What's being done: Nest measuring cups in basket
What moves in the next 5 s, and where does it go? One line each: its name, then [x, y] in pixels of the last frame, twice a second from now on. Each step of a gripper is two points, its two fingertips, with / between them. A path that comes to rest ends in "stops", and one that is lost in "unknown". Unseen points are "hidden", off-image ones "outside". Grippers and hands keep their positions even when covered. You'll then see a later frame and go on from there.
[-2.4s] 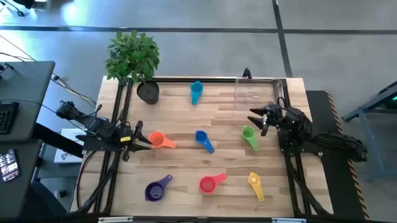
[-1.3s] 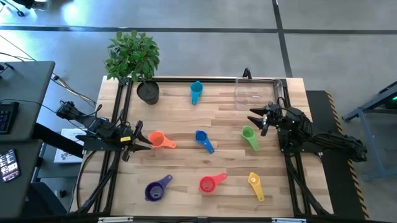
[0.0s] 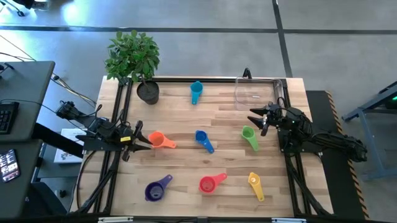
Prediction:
robot's left gripper: [153, 145]/[151, 149] [153, 144]/[151, 148] [153, 140]/[151, 144] [144, 129]/[142, 132] [143, 120]/[141, 123] [152, 118]/[152, 122] [159, 119]/[160, 123] [161, 125]/[162, 128] [158, 135]/[159, 138] [156, 138]/[156, 142] [156, 141]/[157, 146]

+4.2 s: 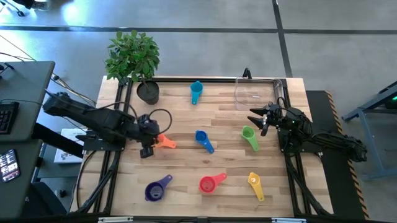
orange measuring cup: [161, 140] [161, 140] [161, 140] [161, 140] [161, 140] [161, 140] [161, 141] [160, 147] [160, 152] [159, 163] [158, 175]
robot's left gripper: [157, 137]/[158, 141] [156, 139]/[157, 143] [156, 140]/[157, 146] [154, 142]/[155, 147] [155, 142]/[156, 147] [156, 141]/[157, 146] [156, 144]/[157, 147] [161, 148]/[161, 148] [165, 158]/[165, 158] [154, 178]/[154, 178] [157, 191]/[157, 191]

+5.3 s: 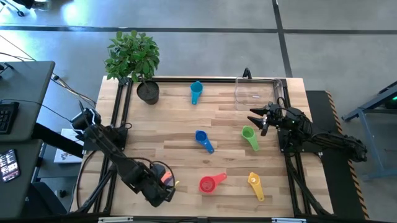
orange measuring cup: [158, 182] [157, 184] [157, 187] [158, 187] [158, 188] [158, 188] [159, 189] [159, 189] [159, 188] [163, 184] [169, 176]
robot's left gripper: [161, 191]/[161, 191] [160, 193]/[160, 193] [160, 193]/[160, 193] [159, 193]/[160, 193] [158, 193]/[161, 194] [156, 196]/[160, 197] [158, 196]/[160, 198] [151, 209]/[154, 211] [150, 210]/[153, 212] [150, 201]/[152, 203] [157, 188]/[159, 190]

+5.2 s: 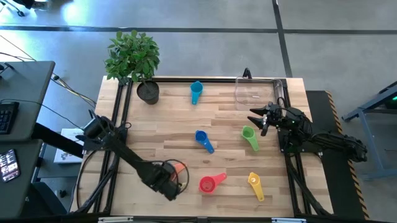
robot's left gripper: [161, 183]/[163, 185] [163, 180]/[166, 182] [162, 174]/[164, 176] [164, 154]/[167, 155] [162, 136]/[164, 138] [162, 133]/[164, 135] stops
robot's right gripper: [247, 117]/[250, 110] [247, 117]/[250, 110] [248, 116]/[250, 110] [249, 112]/[250, 108] [261, 104]/[258, 99] [251, 107]/[250, 101] [233, 135]/[233, 127] [220, 157]/[219, 148] [207, 171]/[206, 161] [203, 176]/[202, 166] [205, 180]/[203, 170]

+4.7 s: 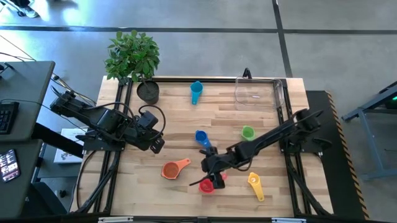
red measuring cup: [212, 183] [212, 183] [212, 183] [212, 183] [206, 179] [193, 170] [182, 161] [177, 161] [175, 167] stops
robot's left gripper: [160, 133]/[162, 135] [160, 131]/[162, 134] [160, 131]/[162, 134] [160, 131]/[162, 134] [160, 132]/[162, 134] [160, 130]/[163, 132] [160, 119]/[162, 120] [159, 112]/[162, 114] stops
robot's right gripper: [204, 177]/[202, 168] [206, 181]/[204, 172] [207, 180]/[206, 173] [207, 177]/[207, 175] [204, 175]/[204, 175] [189, 162]/[189, 162] [176, 152]/[176, 152] [174, 155]/[174, 155] [172, 161]/[172, 161] stops

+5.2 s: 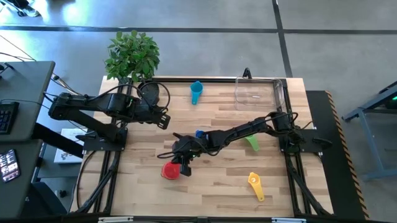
robot's left gripper: [160, 112]/[162, 113] [160, 112]/[162, 113] [160, 112]/[162, 114] [159, 113]/[161, 114] [155, 110]/[158, 112] [149, 104]/[151, 106] [148, 102]/[150, 104] [147, 98]/[150, 101] stops
robot's right gripper: [172, 163]/[172, 162] [172, 163]/[172, 160] [171, 161]/[172, 158] [178, 153]/[178, 149] [182, 129]/[183, 125] [192, 88]/[195, 87] [202, 59]/[205, 58] [201, 63]/[205, 63] [197, 83]/[200, 83] [201, 86]/[204, 86] [201, 90]/[204, 89]

